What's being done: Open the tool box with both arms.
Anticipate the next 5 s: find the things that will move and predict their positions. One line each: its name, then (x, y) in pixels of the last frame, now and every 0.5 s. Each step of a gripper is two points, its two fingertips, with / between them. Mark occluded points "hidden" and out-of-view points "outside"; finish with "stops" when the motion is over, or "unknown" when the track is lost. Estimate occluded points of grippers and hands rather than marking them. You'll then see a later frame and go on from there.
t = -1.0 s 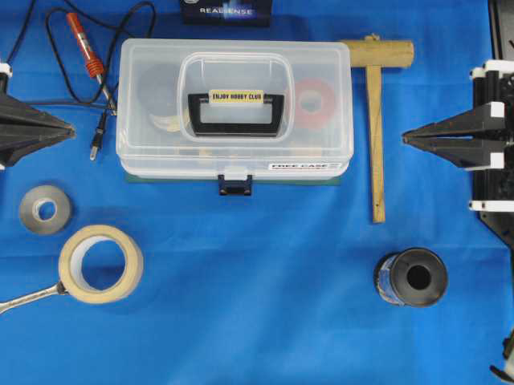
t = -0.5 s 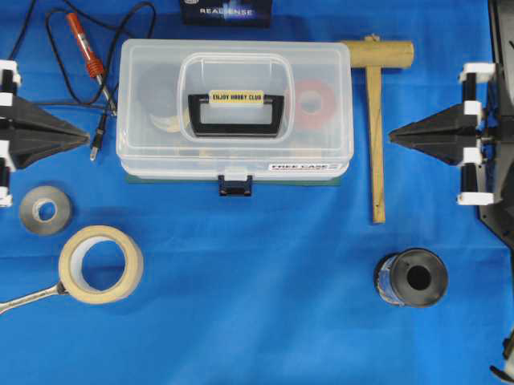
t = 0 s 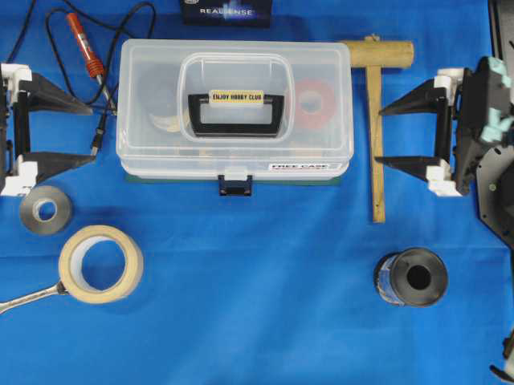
clear plastic tool box lid: (234, 103) (234, 103) (234, 103) (234, 101) (233, 94) (231, 87) (226, 65) (227, 30) (227, 22) (231, 22) (233, 22)
robot's left gripper: (91, 107)/(96, 164) (107, 100)/(116, 152) (113, 98)/(123, 150) (112, 93)/(122, 145) (102, 74)/(114, 128) (97, 63)/(111, 117) (80, 19)/(104, 69) outside/(96, 27) outside/(108, 4) outside outside
robot's right gripper: (379, 164)/(386, 110) (359, 147)/(372, 98) (346, 144)/(359, 95) (343, 141)/(357, 92) (344, 131)/(358, 80) (349, 120)/(364, 67) (349, 85)/(370, 33) (356, 39)/outside (353, 13)/outside outside outside

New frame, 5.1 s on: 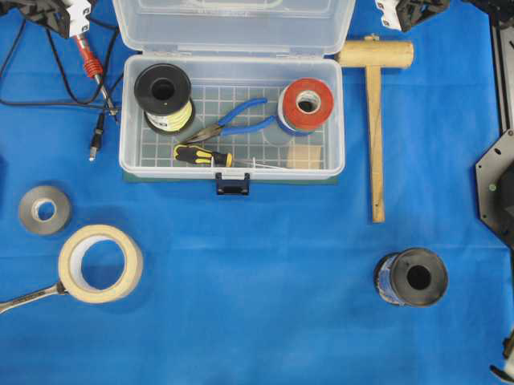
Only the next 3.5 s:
robot's left gripper: outside outside outside (82, 9)/(109, 58) (103, 84)/(111, 142) (82, 121)/(80, 179) (65, 127)/(62, 185) (65, 129)/(61, 187)
robot's right gripper: outside outside outside (363, 69)/(388, 23) (351, 158)/(358, 102) (391, 185)/(392, 126) (405, 191)/(406, 137) (406, 192)/(407, 139)

